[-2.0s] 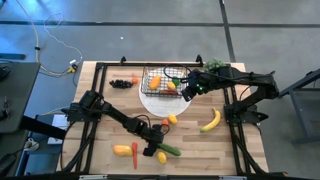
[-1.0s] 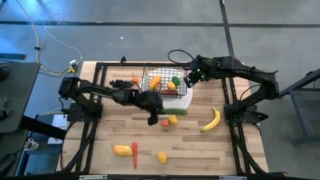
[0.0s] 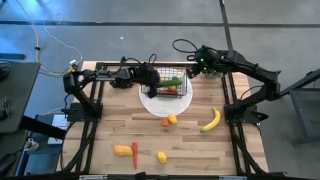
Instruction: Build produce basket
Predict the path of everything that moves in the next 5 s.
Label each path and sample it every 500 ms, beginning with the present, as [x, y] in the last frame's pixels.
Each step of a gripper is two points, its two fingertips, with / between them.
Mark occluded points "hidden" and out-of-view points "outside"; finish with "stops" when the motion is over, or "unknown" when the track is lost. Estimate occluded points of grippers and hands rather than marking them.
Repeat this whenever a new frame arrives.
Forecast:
yellow lemon: [173, 119] [173, 119] [173, 119] [173, 119] [173, 119] [173, 120] hidden hidden hidden hidden [158, 80]
robot's left gripper: [161, 84]/[162, 86] [161, 85]/[161, 88] [161, 83]/[161, 89] [156, 78]/[157, 85] [144, 73]/[145, 80] [139, 73]/[141, 80] [138, 74]/[139, 81] stops
robot's right gripper: [191, 68]/[196, 65] [188, 76]/[193, 74] [183, 90]/[188, 88] [178, 103]/[185, 101] [173, 114]/[180, 111] [169, 121]/[175, 117] [169, 122]/[175, 119] [169, 118]/[175, 115] [169, 117]/[172, 115] [165, 118]/[168, 117] [160, 97]/[163, 95]

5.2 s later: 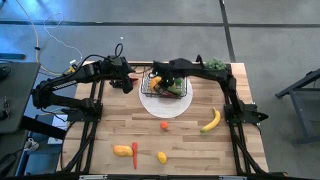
yellow lemon: [158, 80] [166, 68] [166, 75] [165, 77] stops
small orange fruit: [134, 80] [134, 80] [134, 80] hidden hidden hidden hidden hidden hidden hidden [158, 89]
robot's left gripper: [135, 72]/[138, 79] [129, 68]/[133, 73] [127, 68]/[131, 73] [129, 74]/[133, 78] [131, 77]/[135, 81] [132, 79]/[135, 83] [132, 78]/[135, 82] [132, 78]/[134, 80] [132, 70]/[133, 72] [138, 68]/[139, 69] [146, 79]/[146, 79]
robot's right gripper: [163, 86]/[165, 84] [170, 74]/[172, 71] [170, 80]/[172, 77] [171, 80]/[174, 75] [171, 80]/[175, 74] [171, 79]/[175, 74] [171, 79]/[175, 74] [172, 80]/[176, 75] [173, 74]/[178, 69] [174, 70]/[180, 66] [175, 71]/[180, 66]

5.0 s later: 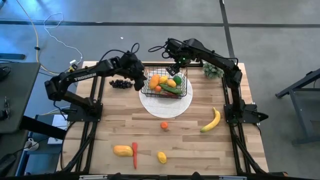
robot's left gripper: [146, 79]/[146, 79] [141, 76]/[143, 79] [134, 73]/[135, 78] [129, 66]/[131, 72] [128, 66]/[130, 71] [128, 66]/[130, 71] [128, 66]/[130, 71] [127, 65]/[129, 70] [127, 65]/[129, 70] [122, 63]/[126, 69] [119, 75]/[125, 79]
robot's right gripper: [175, 71]/[180, 66] [174, 78]/[179, 73] [169, 96]/[175, 91] [166, 115]/[171, 109] [162, 121]/[167, 116] [163, 127]/[168, 121] [162, 128]/[166, 122] [164, 128]/[166, 125] [161, 120]/[164, 116] [152, 99]/[154, 96] [150, 84]/[152, 80]

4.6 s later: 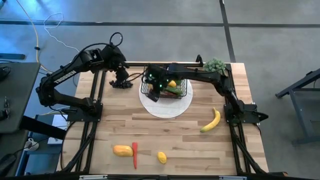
robot's left gripper: [120, 63]/[125, 69] [119, 78]/[125, 82] [120, 93]/[126, 97] [119, 106]/[124, 112] [118, 120]/[121, 128] [118, 133]/[118, 141] [127, 139]/[130, 146] [134, 143]/[141, 147] [132, 143]/[139, 146] [132, 143]/[139, 146] [136, 146]/[140, 148]
robot's right gripper: [151, 95]/[153, 91] [151, 84]/[153, 81] [152, 88]/[154, 85] [150, 89]/[152, 83] [153, 80]/[156, 74] [157, 75]/[160, 70] [159, 76]/[161, 71] [161, 76]/[164, 71] stops

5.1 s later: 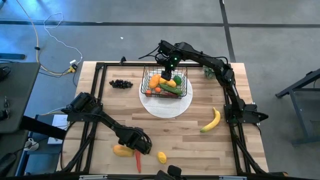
robot's left gripper: [136, 146]/[140, 148] [139, 145]/[140, 145] [142, 142]/[143, 142] [134, 135]/[134, 135] [130, 141]/[131, 144] [131, 149]/[131, 155] [134, 160]/[133, 166] [135, 160]/[134, 166] [136, 161]/[135, 167] [135, 161]/[135, 167] [137, 161]/[137, 163]
robot's right gripper: [163, 77]/[165, 72] [164, 78]/[166, 72] [165, 77]/[167, 71] [168, 71]/[171, 65] [172, 74]/[177, 67] [175, 85]/[180, 77] [174, 90]/[178, 83] stops

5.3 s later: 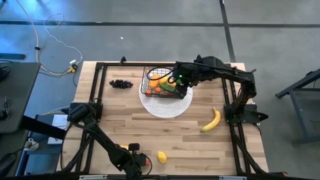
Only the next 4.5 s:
red-orange carrot: [138, 163] [145, 151] [156, 134] [167, 105] [170, 84] [170, 85] [169, 87] [170, 93] stops
robot's left gripper: [140, 162]/[140, 163] [147, 153]/[147, 154] [157, 137]/[157, 138] [170, 104]/[170, 105] [172, 85]/[172, 86] [172, 87]/[172, 87] [170, 88]/[170, 89] [170, 86]/[169, 91] [171, 79]/[170, 84] [169, 71]/[169, 77]
robot's right gripper: [177, 88]/[182, 80] [185, 83]/[190, 75] [190, 77]/[195, 69] [197, 70]/[202, 62] [198, 69]/[204, 61] [195, 72]/[202, 66] [193, 87]/[201, 83] [197, 103]/[206, 102] [205, 116]/[214, 117] [213, 118]/[222, 119]

